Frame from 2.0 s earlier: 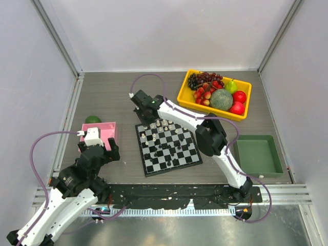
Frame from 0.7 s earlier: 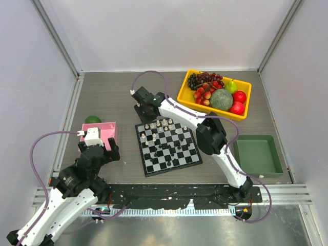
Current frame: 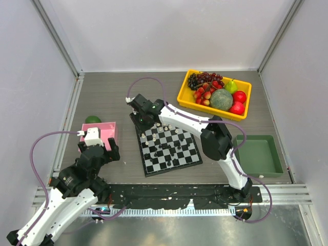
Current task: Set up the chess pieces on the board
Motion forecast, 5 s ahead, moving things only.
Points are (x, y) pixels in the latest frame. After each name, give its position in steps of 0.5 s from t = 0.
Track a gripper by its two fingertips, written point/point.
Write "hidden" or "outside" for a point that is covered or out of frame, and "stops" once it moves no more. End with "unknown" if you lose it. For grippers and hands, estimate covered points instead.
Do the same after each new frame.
white chess rook: (143, 135) (143, 135) (143, 134) (142, 131) (141, 128) stops
robot's right gripper: (139, 132)/(144, 130) (140, 135)/(144, 132) (142, 136)/(144, 135) (136, 127)/(137, 126) (140, 128)/(142, 127) (140, 127)/(142, 126) (137, 128)/(141, 126) (143, 118)/(149, 115) (184, 125)/(190, 124) (183, 127)/(187, 126) (184, 125)/(186, 124)

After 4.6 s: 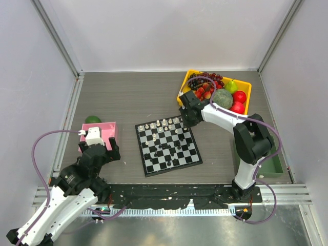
robot's right gripper: (185, 127)/(187, 126) (183, 123)/(184, 123) (182, 124)/(185, 123) (178, 120)/(183, 119) (173, 127)/(178, 126) (174, 130)/(177, 129) (176, 127)/(178, 126) (177, 125)/(178, 125) (176, 125)/(180, 124) (174, 123)/(178, 122) (168, 124)/(173, 123)

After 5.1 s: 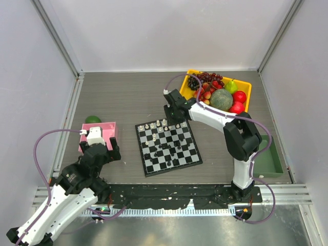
robot's right gripper: (168, 125)/(172, 124) (168, 125)/(171, 124) (170, 125)/(171, 124) (171, 125)/(172, 124) (171, 124)/(173, 124) (172, 125)/(173, 124) (171, 126)/(175, 125) (165, 127)/(170, 126) (151, 132)/(156, 130) (153, 134)/(156, 133) (152, 130)/(153, 130)

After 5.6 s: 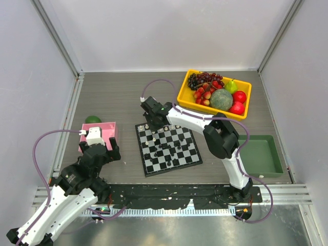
white chess pawn: (154, 139) (154, 139) (154, 139) (154, 139) (154, 139) (150, 135) (148, 133) (148, 133) (148, 133) hidden hidden
robot's right gripper: (153, 130)/(154, 129) (153, 130)/(155, 129) (153, 131)/(156, 129) (151, 136)/(155, 134) (153, 138)/(155, 137) (147, 132)/(149, 131) (148, 132)/(149, 131) (147, 132)/(149, 131) (146, 133)/(150, 131) (145, 133)/(150, 131) (145, 142)/(150, 140)

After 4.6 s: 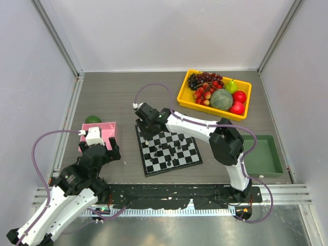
white chess pawn: (147, 143) (147, 143) (144, 140) (142, 137) (142, 134) stops
robot's right gripper: (145, 137)/(150, 135) (146, 144)/(150, 141) (145, 140)/(146, 140) (140, 135)/(141, 135) (143, 134)/(144, 133) (142, 133)/(144, 133) (141, 135)/(144, 133) (143, 134)/(149, 131) (181, 140)/(189, 138) (186, 143)/(193, 142) (188, 142)/(190, 142)

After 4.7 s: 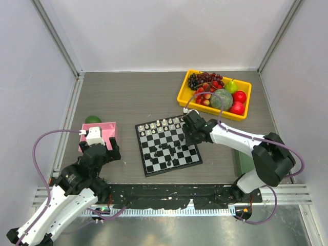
black chess rook: (188, 145) (191, 149) (193, 153) (195, 156) (195, 157) (195, 157) (195, 157) (195, 157) (195, 157) hidden hidden
black chess knight: (179, 147) (179, 147) (179, 147) (179, 147) (179, 147) (179, 147) (179, 147) (179, 147) (184, 148) (189, 155) (190, 160)
robot's right gripper: (187, 143)/(191, 142) (188, 142)/(190, 142) (194, 149)/(195, 148) (193, 155)/(195, 154) (193, 156)/(198, 155) (185, 147)/(192, 146) (178, 145)/(184, 144) (179, 146)/(181, 146) (183, 145)/(184, 145) (190, 156)/(191, 156) (189, 159)/(189, 159)

